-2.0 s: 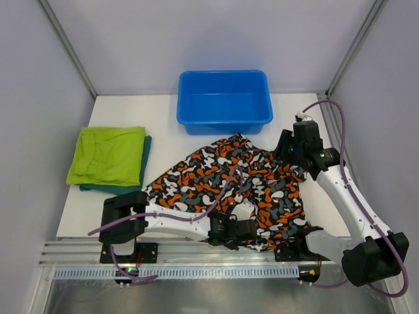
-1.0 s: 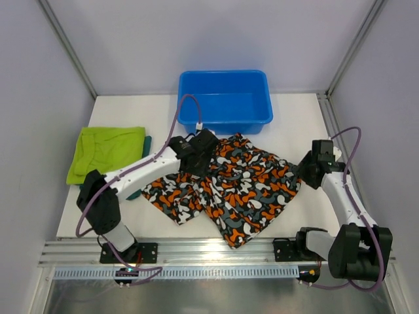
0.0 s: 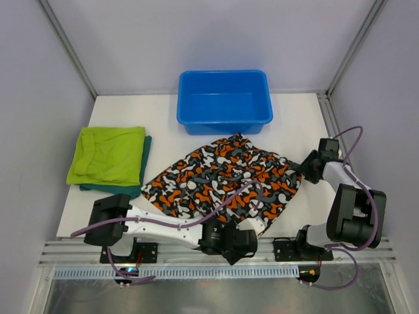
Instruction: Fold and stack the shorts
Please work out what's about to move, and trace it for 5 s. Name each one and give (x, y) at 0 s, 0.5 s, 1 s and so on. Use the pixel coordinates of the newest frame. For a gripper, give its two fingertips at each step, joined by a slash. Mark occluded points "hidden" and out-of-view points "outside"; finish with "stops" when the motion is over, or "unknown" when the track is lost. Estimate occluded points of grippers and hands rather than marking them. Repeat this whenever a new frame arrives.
orange camouflage shorts: (225, 186) (225, 186) (225, 186) (227, 184) (245, 183) (253, 182) (249, 180) stops
robot's left gripper: (227, 241)/(237, 254) (230, 243)/(242, 254) (230, 244)/(240, 253) (234, 245)/(235, 246) (235, 252)/(236, 252) (213, 204)/(214, 205) (189, 157)/(190, 158) (173, 148)/(182, 152) (180, 166)/(192, 170) (188, 173)/(189, 173) (182, 162)/(187, 163)
robot's right gripper: (298, 172)/(305, 178) (295, 169)/(303, 175) (297, 171)/(300, 173) (308, 168)/(308, 168) (334, 169)/(334, 169) (339, 158)/(339, 158) (313, 147)/(313, 147) (294, 139)/(302, 144) (306, 156)/(315, 161) (303, 172)/(309, 176) (304, 169)/(311, 174)

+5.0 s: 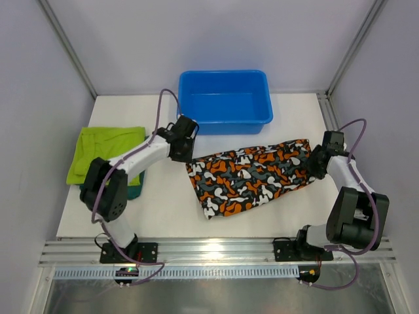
robot's left gripper: (183, 161)/(189, 162) (187, 204)/(197, 207) (196, 198)/(207, 200) (202, 196)/(202, 196) (201, 180)/(206, 180) (197, 192)/(207, 192) (199, 183)/(199, 183) (192, 188)/(203, 190) (190, 201)/(208, 203) (200, 193)/(200, 193) (173, 199)/(188, 200)
robot's right gripper: (304, 169)/(311, 174) (301, 173)/(308, 178) (301, 173)/(308, 178) (303, 173)/(311, 179) (305, 176)/(312, 182) (306, 175)/(313, 181) (308, 176)/(315, 182) (304, 176)/(312, 183) (306, 176)/(314, 183) (312, 182)/(313, 182) (302, 181)/(309, 187)

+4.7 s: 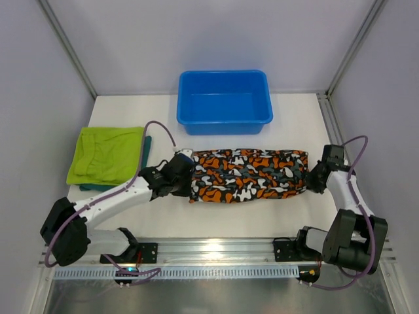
orange camouflage shorts: (247, 175) (243, 179) (243, 179) (243, 179) (242, 178) (236, 174) stops
robot's left gripper: (189, 191)/(191, 192) (175, 159)/(190, 159) (183, 164)/(194, 165) (191, 158)/(202, 158) (193, 166)/(203, 165) (185, 159)/(195, 158) (184, 159)/(194, 159) (184, 159)/(194, 159) (183, 159)/(193, 159) (180, 159)/(191, 159) (184, 150)/(196, 150)
robot's right gripper: (305, 185)/(308, 188) (305, 150)/(317, 157) (300, 156)/(311, 161) (297, 154)/(297, 154) (298, 146)/(308, 150) (294, 151)/(304, 156) (289, 151)/(296, 155) (291, 152)/(291, 152) (294, 144)/(294, 144) (293, 146)/(301, 151) (277, 149)/(287, 154)

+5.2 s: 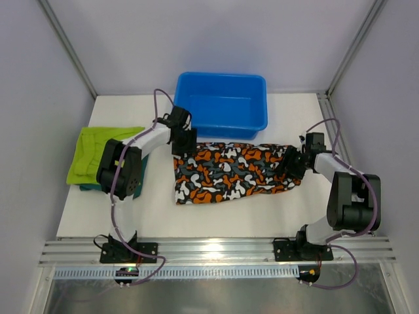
orange camouflage shorts: (234, 171) (230, 172) (224, 174) (224, 173) (224, 173) (224, 173) (217, 172) (208, 172) stops
robot's left gripper: (185, 156)/(197, 155) (182, 141)/(196, 141) (187, 191)/(201, 191) (177, 187)/(192, 186) (200, 170)/(215, 172) (208, 173)/(223, 176) (226, 185)/(240, 192) (250, 198)/(258, 214) (257, 207)/(259, 211) (259, 193)/(260, 194) (263, 194)/(263, 194)
robot's right gripper: (275, 170)/(285, 175) (262, 183)/(272, 188) (256, 181)/(266, 185) (261, 184)/(271, 188) (275, 166)/(285, 171) (277, 157)/(293, 164) (258, 182)/(272, 189) (281, 162)/(293, 174) (279, 170)/(293, 181) (270, 181)/(281, 193) (262, 176)/(271, 189)

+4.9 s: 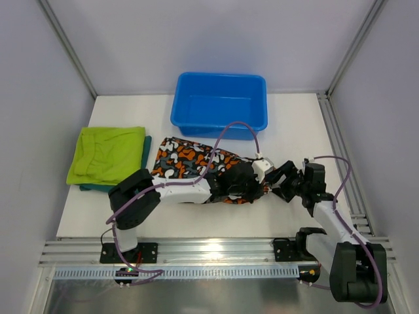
orange camouflage shorts: (209, 173) (210, 174) (227, 174) (247, 177) (254, 182) (238, 183) (235, 183) stops
robot's left gripper: (263, 194)/(263, 194) (262, 198)/(262, 198) (251, 179)/(260, 185) (193, 164)/(201, 165) (203, 177)/(210, 178) (207, 179)/(213, 179) (209, 177)/(215, 177) (207, 178)/(213, 177) (201, 170)/(211, 169) (205, 178)/(215, 178) (209, 177)/(217, 177)
robot's right gripper: (262, 177)/(271, 189) (263, 180)/(266, 184) (285, 165)/(285, 165) (325, 164)/(325, 164) (296, 158)/(297, 158) (251, 153)/(252, 153) (232, 167)/(233, 167) (214, 173)/(225, 173) (224, 155)/(240, 157) (228, 190)/(237, 187) (196, 205)/(206, 199)

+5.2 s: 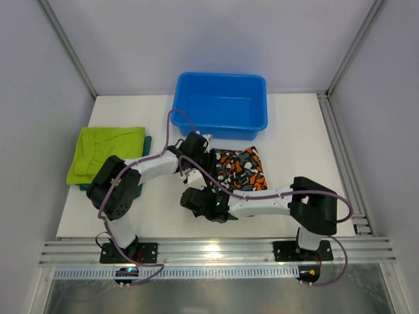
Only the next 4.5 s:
orange camouflage shorts: (234, 182) (234, 182) (234, 182) (231, 181) (228, 180) (228, 180) (228, 181) (228, 182) (225, 181) (223, 184)
robot's left gripper: (209, 177)/(217, 177) (208, 176)/(215, 176) (215, 173)/(216, 173) (212, 170)/(212, 170) (206, 166)/(206, 166) (195, 164)/(203, 165) (198, 166)/(206, 166) (203, 186)/(210, 186) (198, 179)/(206, 179) (212, 178)/(220, 178)
robot's right gripper: (196, 204)/(206, 198) (202, 202)/(203, 201) (204, 206)/(204, 206) (203, 209)/(203, 209) (202, 210)/(202, 210) (197, 216)/(205, 211) (209, 191)/(217, 187) (238, 195)/(246, 195) (239, 179)/(248, 178) (242, 202)/(251, 201)

